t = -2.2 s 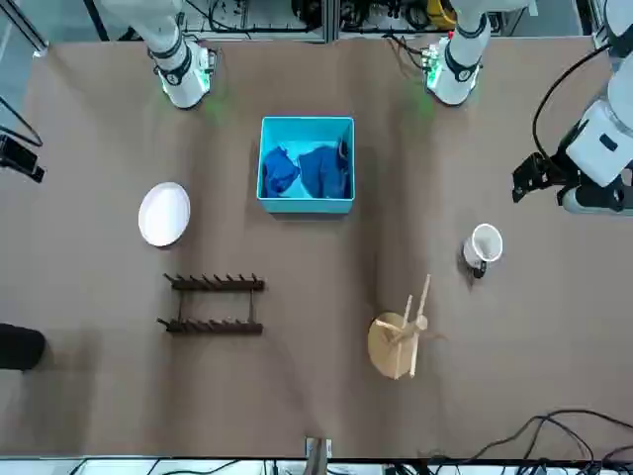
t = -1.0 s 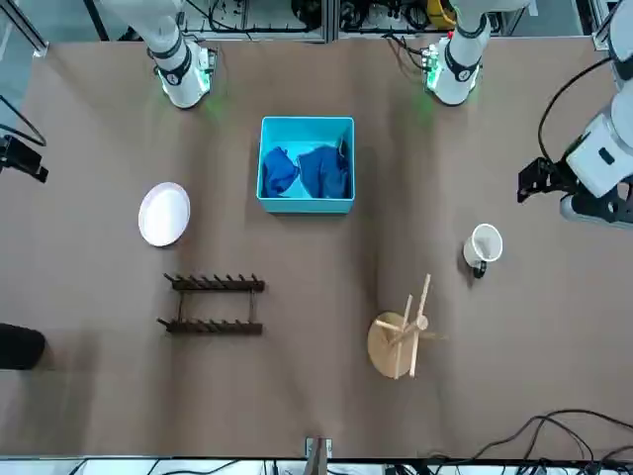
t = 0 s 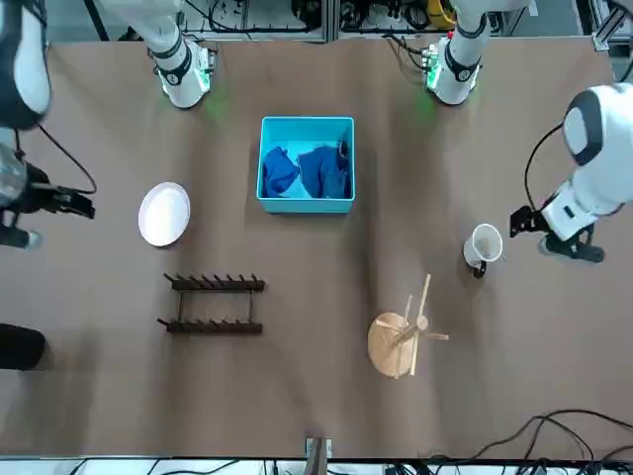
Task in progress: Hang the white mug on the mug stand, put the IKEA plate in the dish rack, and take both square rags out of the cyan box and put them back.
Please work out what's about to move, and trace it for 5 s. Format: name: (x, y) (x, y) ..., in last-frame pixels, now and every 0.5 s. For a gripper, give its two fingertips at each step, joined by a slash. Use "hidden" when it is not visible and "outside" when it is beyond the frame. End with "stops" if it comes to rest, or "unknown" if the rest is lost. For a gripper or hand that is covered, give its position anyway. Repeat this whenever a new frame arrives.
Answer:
white mug: (483, 247) (483, 247) (482, 247) (483, 260) (480, 291) (464, 305) (452, 311) (445, 317) (435, 327) (429, 337) (427, 337)
white plate: (164, 214) (164, 214) (164, 214) (163, 214) (162, 219) (137, 219) (119, 218) (128, 228) (140, 252) (140, 277) (150, 288)
left gripper: (36, 242)/(36, 214) (82, 247)/(84, 221) (123, 241)/(125, 223) (140, 235)/(141, 226) (141, 232)/(142, 227) (110, 233)/(110, 227) (89, 235)/(90, 229) (111, 247)/(113, 241) (136, 269)/(139, 264) (138, 290)/(141, 285) (149, 299)/(152, 294)
right gripper: (541, 249)/(542, 228) (509, 261)/(504, 244) (496, 261)/(491, 251) (497, 271)/(494, 264) (497, 297)/(493, 290) (482, 309)/(477, 302) (469, 314)/(463, 307) (463, 321)/(455, 309) (465, 326)/(448, 304) (479, 317)/(448, 292) (487, 263)/(453, 235)

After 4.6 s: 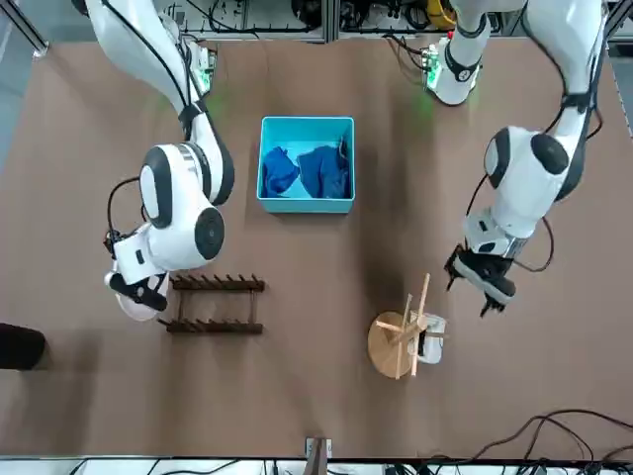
white plate: (140, 282) (152, 289) (146, 294) (146, 297) (148, 298) (155, 296) (161, 295) (165, 299) stops
blue square rag: (324, 172) (324, 172) (324, 172) (324, 172) (324, 172) (324, 172) (325, 172) (326, 173) (334, 174) (347, 175) (360, 176)
left gripper: (139, 294)/(141, 289) (151, 301)/(154, 296) (144, 306)/(147, 301) (144, 308)/(147, 303) (146, 309)/(149, 304) (154, 307)/(157, 302) (160, 308)/(166, 302) (161, 311)/(172, 303) (133, 298)/(148, 285) (87, 276)/(102, 255) (41, 254)/(57, 224)
right gripper: (482, 316)/(448, 290) (489, 250)/(454, 221) (437, 179)/(405, 151) (378, 174)/(352, 154) (338, 179)/(317, 164) (331, 193)/(314, 176) (331, 193)/(318, 179) (328, 190)/(322, 183) (335, 186)/(331, 182) (347, 180)/(343, 176) (360, 174)/(355, 170)

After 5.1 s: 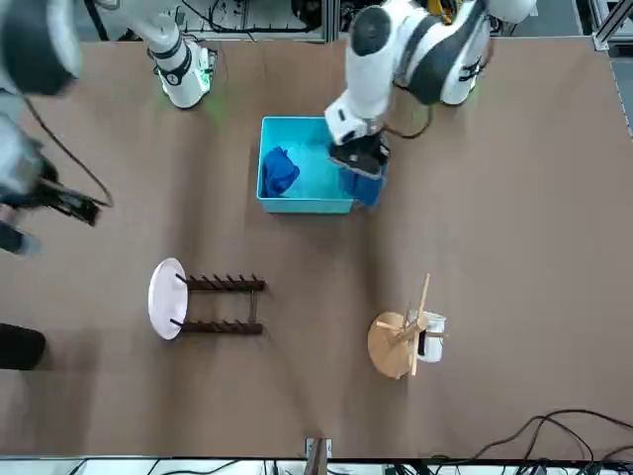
blue square rag: (363, 176) (395, 188) (426, 199) (466, 208) (520, 214) (535, 227) (493, 249) (444, 254) (494, 249) (558, 244) (540, 255)
blue square rag: (279, 172) (279, 172) (279, 172) (279, 172) (279, 172) (279, 172) (279, 172) (279, 172) (281, 173) (276, 177) (245, 185)
left gripper: (32, 249)/(47, 218) (29, 230)/(44, 201) (27, 211)/(41, 184) (69, 197)/(83, 173) (177, 190)/(190, 169) (251, 184)/(264, 167) (272, 181)/(288, 169) (276, 187)/(291, 177) (280, 184)/(285, 181) (275, 183)/(279, 179) (242, 182)/(246, 177)
right gripper: (362, 173)/(357, 169) (394, 193)/(390, 189) (427, 213)/(423, 208) (468, 226)/(465, 221) (524, 228)/(521, 223) (539, 239)/(536, 235) (494, 264)/(491, 259) (449, 270)/(446, 265) (500, 266)/(497, 261) (563, 256)/(560, 251) (545, 267)/(542, 262)

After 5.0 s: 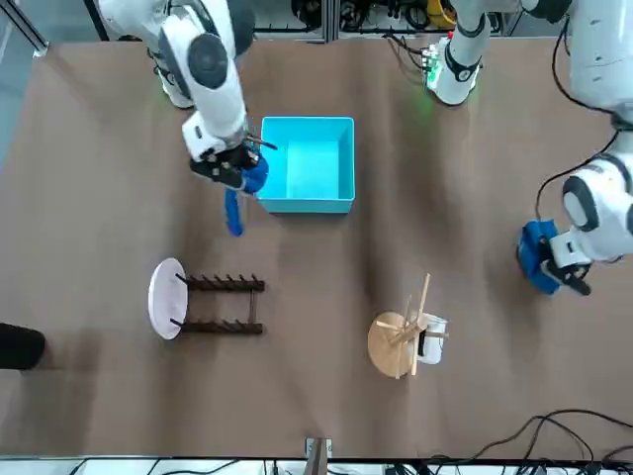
blue square rag: (540, 255) (488, 267) (472, 242) (456, 195) (404, 167) (355, 165) (331, 166) (326, 170) stops
blue square rag: (245, 185) (204, 203) (187, 219) (179, 229) (156, 232) (140, 231) (146, 231) (169, 232) (190, 223) (191, 216) (191, 200)
left gripper: (242, 182)/(246, 177) (195, 206)/(198, 201) (177, 220)/(179, 215) (167, 227)/(169, 222) (138, 232)/(140, 227) (120, 231)/(122, 226) (131, 232)/(133, 227) (163, 235)/(165, 230) (186, 227)/(188, 222) (178, 209)/(180, 204) (180, 191)/(182, 186)
right gripper: (545, 267)/(542, 262) (491, 281)/(488, 276) (476, 253)/(473, 248) (460, 199)/(457, 194) (403, 166)/(399, 161) (353, 165)/(349, 160) (334, 172)/(326, 165) (338, 183)/(323, 169) (376, 198)/(362, 177) (458, 209)/(456, 181) (546, 195)/(548, 167)

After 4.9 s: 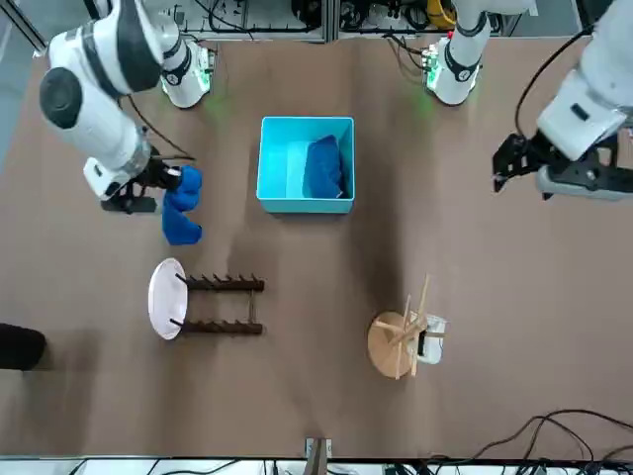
blue square rag: (182, 206) (228, 177) (275, 147) (287, 149) (282, 159) (282, 168) stops
left gripper: (170, 198)/(172, 193) (220, 162)/(223, 158) (270, 126)/(275, 123) (286, 131)/(291, 128) (279, 145)/(292, 138) (267, 163)/(282, 149) (207, 209)/(225, 187) (91, 250)/(109, 220) (14, 239)/(30, 210) outside outside
right gripper: (544, 196)/(546, 168) (556, 190)/(559, 163) (567, 184)/(571, 157) (560, 185)/(563, 158) (561, 188)/(565, 162) (563, 190)/(567, 163) (563, 194)/(567, 167) (568, 195)/(572, 169) (576, 197)/(580, 171) stops

